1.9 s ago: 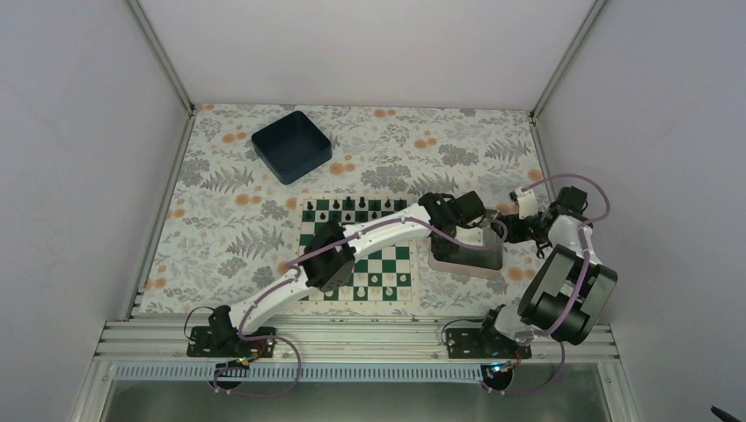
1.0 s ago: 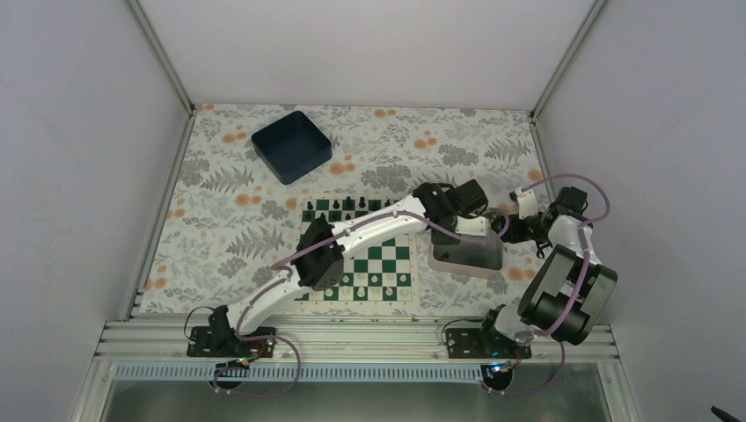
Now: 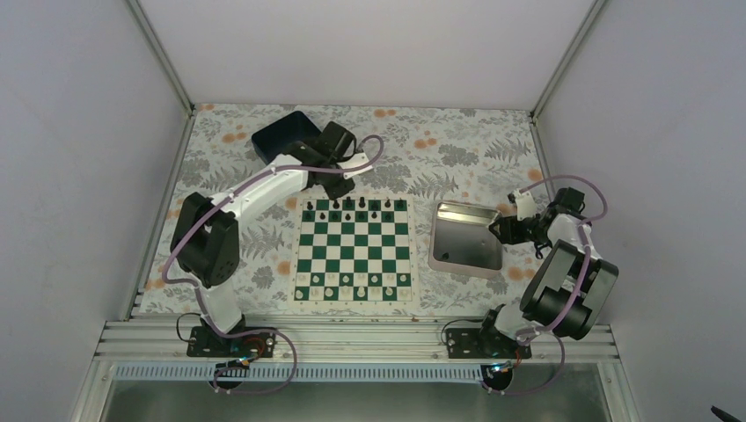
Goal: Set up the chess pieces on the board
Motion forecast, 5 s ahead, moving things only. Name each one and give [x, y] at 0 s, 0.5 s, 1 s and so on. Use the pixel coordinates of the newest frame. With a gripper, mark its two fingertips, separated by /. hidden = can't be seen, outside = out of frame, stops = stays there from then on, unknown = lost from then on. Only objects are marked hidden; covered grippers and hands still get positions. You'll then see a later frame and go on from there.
robot's left gripper: [346, 181]/[347, 183] [332, 187]/[333, 189] [325, 198]/[326, 200] [324, 201]/[325, 202] [325, 202]/[326, 203] [323, 199]/[327, 206] [315, 154]/[330, 178] [314, 145]/[334, 176] [325, 149]/[343, 180] [354, 149]/[369, 181] [363, 154]/[377, 186]
robot's right gripper: [490, 227]/[505, 225] [490, 229]/[505, 227] [489, 229]/[504, 227] [489, 229]/[504, 227] [489, 229]/[504, 227] [489, 229]/[504, 227] [489, 230]/[504, 228] [493, 232]/[512, 223] [481, 220]/[482, 219] [488, 214]/[489, 214] [527, 218]/[528, 218]

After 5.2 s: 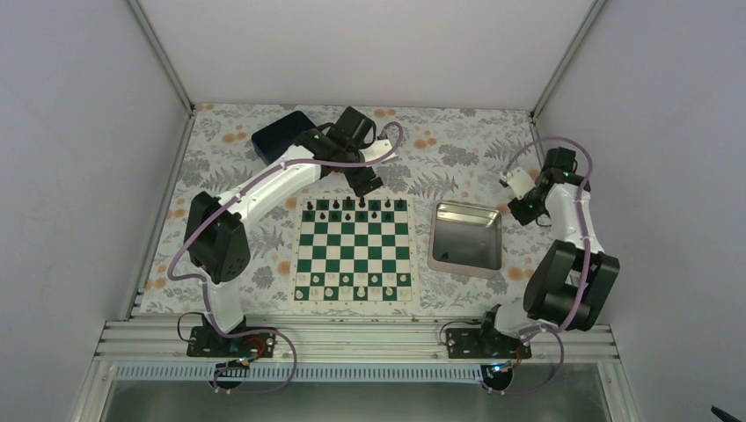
metal tin tray: [466, 239] [466, 239] [482, 238] [499, 237] [499, 237] [493, 231] [483, 219] [472, 207] [465, 204] [471, 220] [470, 233]
black pawn: [445, 255] [445, 255] [459, 250] [473, 244] [473, 244] [466, 236] [457, 220] [448, 203] [445, 198] [445, 207] [445, 212]
robot's right gripper: [516, 211]/[517, 211] [492, 222]/[493, 221] [510, 213]/[511, 213] [540, 246]/[541, 246] [535, 266]/[536, 265] [515, 273]/[516, 273] [478, 237]/[478, 237] [481, 212]/[481, 212] [482, 220]/[483, 220] [463, 253]/[464, 252] [441, 259]/[442, 258]

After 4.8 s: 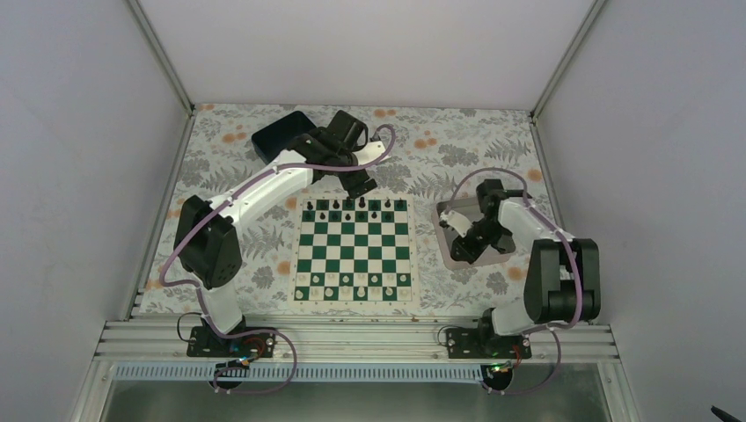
metal tin tray: [476, 231] [459, 238] stops
black pawn: [445, 212] hidden [437, 216] [437, 216] [437, 216] hidden hidden hidden [401, 217] stops
robot's left gripper: [359, 154]/[373, 186] [357, 153]/[372, 186] [355, 152]/[370, 185] [339, 144]/[356, 177] [330, 148]/[348, 180] [326, 149]/[344, 181] [319, 144]/[338, 176] [313, 142]/[333, 174] stops
robot's right gripper: [451, 259]/[452, 258] [430, 240]/[435, 235] [438, 227]/[449, 217] [440, 219]/[448, 213] [440, 220]/[446, 215] [441, 218]/[442, 217] [422, 197]/[424, 196] [404, 215]/[405, 213] [400, 217]/[401, 215] [400, 216]/[401, 215] [399, 219]/[405, 210]

